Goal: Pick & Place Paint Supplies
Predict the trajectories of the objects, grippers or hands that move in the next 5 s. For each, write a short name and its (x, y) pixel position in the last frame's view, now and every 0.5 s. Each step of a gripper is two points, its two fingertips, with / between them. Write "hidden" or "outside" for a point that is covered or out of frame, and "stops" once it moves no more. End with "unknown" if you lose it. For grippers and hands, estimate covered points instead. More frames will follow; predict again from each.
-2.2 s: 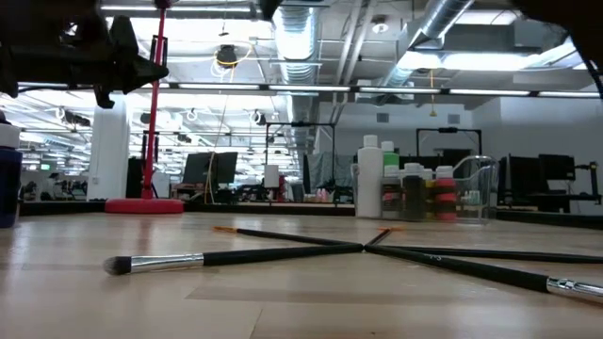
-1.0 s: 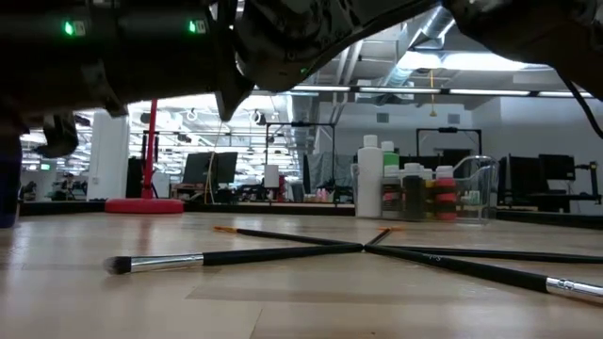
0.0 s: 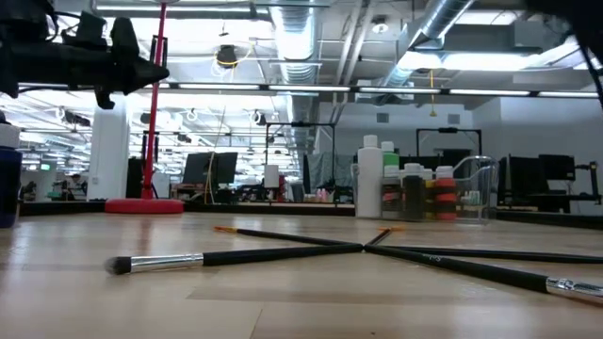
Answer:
peach paint bottle with black label: hidden hidden (423, 11) (431, 88) (438, 150) (440, 158) (441, 170) (441, 181) (442, 193) stops
robot's left gripper: (168, 73)/(168, 73) (168, 73)/(168, 73) (167, 72)/(168, 72) (167, 70)/(167, 70) (167, 69)/(167, 68) (164, 68)/(165, 67) (162, 68)/(163, 68) (162, 67)/(162, 67) (174, 81)/(178, 74) (205, 27)/(200, 7) (162, 72)/(159, 58)
robot's right gripper: outside outside outside (415, 103)/(423, 104) (425, 136)/(434, 137) (426, 143)/(436, 144) (420, 158)/(430, 158) (417, 164)/(427, 164) (416, 163)/(428, 163) (413, 112)/(426, 116) (416, 108)/(427, 112)

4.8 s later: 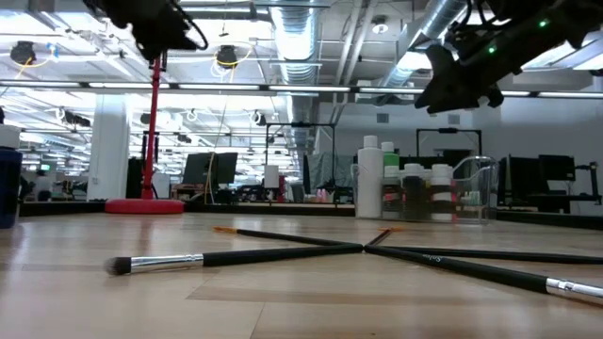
dark blue paint bottle with white cap: (3, 176) (3, 176) (3, 176) (3, 176) (10, 176) (44, 171) (121, 155) (197, 140) (244, 140) (260, 138) (260, 136)
robot's left gripper: (198, 46)/(193, 29) (91, 107)/(88, 99) (19, 123)/(8, 115) (8, 137)/outside (17, 163)/(4, 159) (34, 161)/(26, 158) (101, 131)/(99, 124) (200, 117)/(199, 108) (249, 133)/(248, 127) (256, 128)/(254, 123) (257, 127)/(255, 121)
robot's right gripper: (416, 106)/(428, 111) (416, 109)/(426, 113) (416, 109)/(427, 113) (416, 109)/(426, 113) (418, 111)/(427, 115) (420, 114)/(429, 117) (415, 113)/(424, 117) (382, 108)/(391, 117) (312, 91)/(322, 102) (265, 91)/(276, 99) (249, 80)/(263, 90)

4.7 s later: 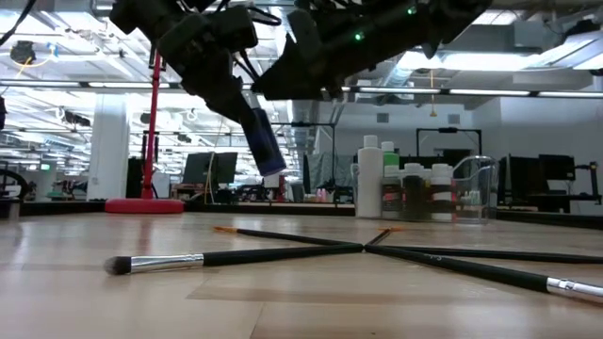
dark blue paint bottle with white cap: (261, 135) (260, 137) (258, 138) (259, 140) (265, 137) (248, 154) (232, 171) (273, 203) (303, 213) stops
robot's left gripper: (255, 128)/(253, 123) (257, 127)/(254, 121) (255, 129)/(253, 123) (255, 128)/(253, 124) (256, 128)/(254, 123) (241, 146)/(241, 144) (229, 178)/(228, 177) (230, 156)/(229, 152) (231, 128)/(229, 119) (220, 64)/(213, 45) (218, 57)/(210, 38)
robot's right gripper: (252, 91)/(265, 98) (246, 92)/(260, 101) (243, 102)/(256, 111) (244, 106)/(253, 113) (248, 106)/(254, 110) (295, 58)/(298, 66) (299, 67)/(302, 74) (298, 64)/(301, 75) (323, 153)/(331, 158) (324, 205)/(326, 204) (325, 231)/(326, 226)

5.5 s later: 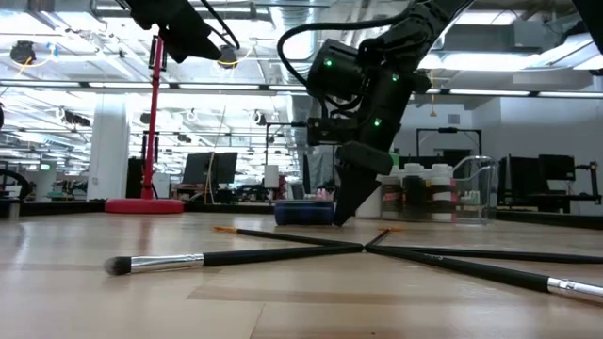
dark blue paint bottle with white cap: (313, 213) (383, 155) (464, 124) (468, 135) (479, 147) (487, 157) (470, 166) (453, 175) (443, 183) (430, 179) (414, 184)
robot's left gripper: (218, 58)/(210, 38) (218, 58)/(209, 38) (216, 60)/(208, 40) (215, 61)/(207, 41) (215, 61)/(207, 41) (216, 60)/(207, 41) (216, 61)/(207, 42) (216, 61)/(207, 42) (216, 61)/(207, 43) (227, 50)/(218, 31) (225, 89)/(217, 73)
robot's right gripper: (336, 226)/(337, 223) (407, 163)/(405, 162) (487, 123)/(485, 119) (490, 131)/(488, 127) (514, 145)/(513, 140) (525, 149)/(523, 144) (488, 129)/(486, 125) (469, 140)/(462, 137) (481, 175)/(470, 171) (459, 168)/(450, 164) (448, 159)/(439, 156)

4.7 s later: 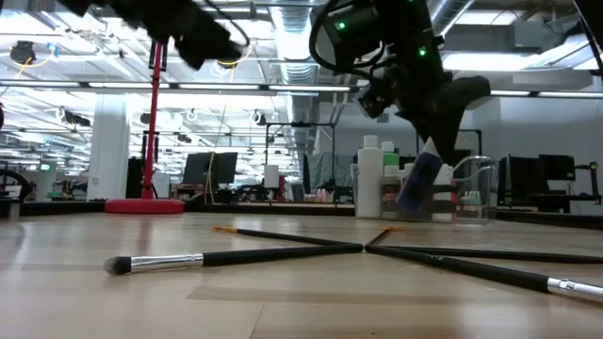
dark blue paint bottle with white cap: (421, 175) (410, 189) (412, 190) (414, 191) (414, 191) (411, 190) (420, 142) (453, 124) (458, 151) (443, 175) (442, 191)
robot's left gripper: (239, 54)/(231, 37) (223, 93)/(215, 78) (224, 92)/(216, 75) stops
robot's right gripper: (446, 160)/(437, 156) (447, 159)/(440, 156) (428, 98)/(423, 99) (409, 141)/(409, 140) (410, 170)/(408, 167) (409, 169)/(408, 168) (418, 127)/(418, 127) (459, 101)/(465, 103) (460, 131)/(465, 131) (439, 156)/(443, 155) (432, 162)/(437, 160)

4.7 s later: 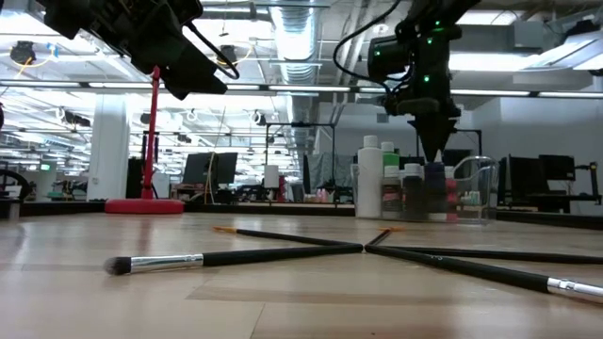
dark blue paint bottle with white cap: (435, 183) (446, 197) (455, 209) stops
robot's left gripper: (223, 90)/(215, 73) (223, 90)/(215, 73) (219, 62)/(209, 40) (209, 38)/(196, 11) outside outside outside outside outside outside (122, 108)/(113, 101)
robot's right gripper: (431, 162)/(436, 160) (431, 162)/(437, 161) (448, 133)/(454, 133) (470, 157)/(475, 155) (417, 116)/(420, 123) (394, 57)/(391, 71) (383, 105)/(381, 118) (379, 120)/(377, 133) (376, 118)/(374, 132) (376, 119)/(374, 131) (401, 122)/(399, 132)

